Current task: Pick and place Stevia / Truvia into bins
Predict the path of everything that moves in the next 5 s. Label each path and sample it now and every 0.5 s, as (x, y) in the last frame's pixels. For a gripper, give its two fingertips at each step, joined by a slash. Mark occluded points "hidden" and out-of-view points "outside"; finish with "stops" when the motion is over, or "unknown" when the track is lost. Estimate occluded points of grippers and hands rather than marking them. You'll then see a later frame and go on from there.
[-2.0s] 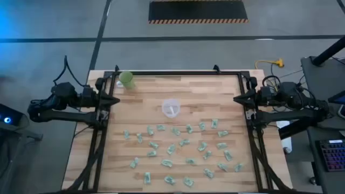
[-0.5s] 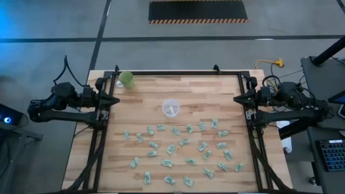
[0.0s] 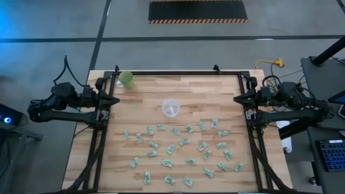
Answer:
robot's left gripper: (127, 102)/(127, 102) (127, 101)/(127, 101) (134, 118)/(134, 118) (146, 122)/(146, 122) (156, 120)/(156, 120) (158, 123)/(158, 123) (155, 124)/(155, 124) (151, 128)/(150, 128) (150, 125)/(148, 130) (150, 127)/(148, 131) (149, 128)/(149, 128)
robot's right gripper: (233, 100)/(233, 99) (232, 99)/(232, 99) (220, 111)/(220, 111) (208, 116)/(208, 115) (209, 118)/(209, 117) (211, 116)/(210, 116) (211, 117)/(210, 116) stops

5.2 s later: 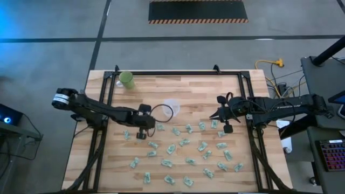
green sweetener packet: (202, 126) (202, 126) (202, 126) (202, 126) (202, 126) (202, 126) (202, 126) (192, 116) (179, 109) (170, 109) (170, 111)
robot's left gripper: (152, 120)/(152, 120) (165, 104)/(165, 104) (171, 103)/(171, 105) (164, 97)/(165, 103) (160, 101)/(162, 107) (160, 102)/(162, 107) (160, 102)/(161, 108) (158, 105)/(159, 111) (154, 109)/(155, 115) (151, 111)/(152, 117) (155, 123)/(155, 129)
robot's right gripper: (210, 119)/(210, 118) (209, 118)/(209, 118) (208, 119)/(208, 118) (208, 124)/(208, 122) (204, 126)/(203, 122) (202, 125)/(202, 122) (203, 124)/(202, 124) (193, 113)/(193, 113) (175, 103)/(175, 103) (173, 103)/(173, 101) (178, 111)/(177, 107)

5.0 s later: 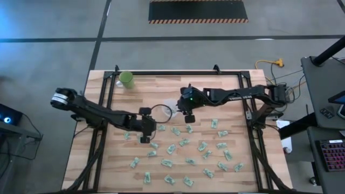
green sweetener packet: (161, 128) (161, 128) (161, 128) (161, 128) (161, 129) (161, 130) (161, 128) (165, 119) (170, 111) stops
robot's left gripper: (155, 123)/(155, 129) (158, 121)/(158, 126) (159, 123)/(158, 128) (159, 125)/(159, 127) (159, 124)/(158, 129) (158, 126)/(158, 130) (157, 127)/(157, 127) (163, 118)/(163, 118) (168, 106)/(168, 106) (168, 103)/(169, 108) (165, 101)/(167, 107)
robot's right gripper: (178, 111)/(177, 107) (187, 122)/(186, 118) (191, 126)/(190, 123) (192, 126)/(191, 124) (192, 126)/(191, 124) (192, 126)/(191, 124) (192, 126)/(191, 124) (192, 126)/(191, 124) (192, 126)/(192, 124) (192, 126)/(191, 124) (189, 128)/(189, 125)

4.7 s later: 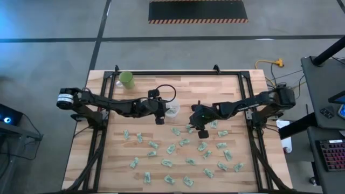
green sweetener packet: (189, 129) (190, 128) (190, 127) (188, 123) (181, 114) (172, 105) (172, 108) stops
robot's left gripper: (168, 101)/(169, 107) (165, 101)/(166, 107) (165, 101)/(166, 107) (163, 102)/(165, 108) (161, 104)/(162, 110) (152, 111)/(152, 118) (145, 126)/(145, 132) (139, 131)/(139, 137) (141, 133)/(141, 139) stops
robot's right gripper: (190, 128)/(189, 125) (190, 128)/(189, 126) (191, 127)/(191, 127) (189, 123)/(189, 123) (178, 106)/(178, 106) (173, 103)/(173, 102) (177, 108)/(177, 104) (185, 121)/(183, 118) stops

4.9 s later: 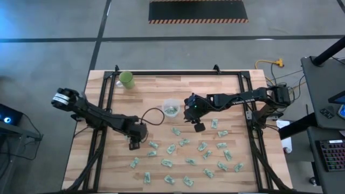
green sweetener packet: hidden hidden (162, 116) (169, 111) (172, 110) stops
green sweetener packet: (215, 124) (215, 124) (215, 124) (215, 124) hidden (215, 124) (215, 124) (215, 124) (213, 123) (210, 122) (200, 118)
robot's left gripper: (139, 134)/(139, 139) (143, 134)/(143, 134) (161, 113)/(161, 113) (167, 104)/(167, 105) (170, 102)/(170, 107) (168, 102)/(169, 108) stops
robot's right gripper: (185, 122)/(184, 120) (185, 122)/(185, 120) (187, 122)/(186, 121) (190, 123)/(190, 121) (199, 122)/(198, 120) (211, 125)/(211, 123) (214, 126)/(214, 123) (214, 127)/(215, 121) (214, 126)/(215, 121) (210, 123)/(210, 121) (199, 118)/(199, 118)

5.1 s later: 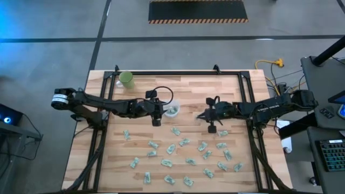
green sweetener packet: (197, 117) (187, 106) (177, 105) (171, 108) stops
green sweetener packet: (126, 134) (126, 134) hidden hidden hidden hidden hidden hidden hidden hidden (161, 108)
robot's left gripper: (165, 103)/(166, 109) (153, 113)/(154, 120) (144, 126)/(145, 132) (137, 125)/(139, 131) (127, 131)/(129, 137) (127, 133)/(129, 138) (124, 132)/(126, 137) (126, 133)/(127, 135) (131, 134)/(131, 135) (151, 122)/(152, 122) (162, 104)/(162, 104)
robot's right gripper: (196, 117)/(196, 117) (185, 106)/(185, 106) (173, 102)/(173, 102) (173, 104)/(173, 101) (180, 112)/(179, 108) (183, 114)/(182, 110) (183, 116)/(182, 112) (183, 115)/(182, 112) (183, 115)/(182, 112) (184, 113)/(184, 111) (193, 112)/(192, 110)

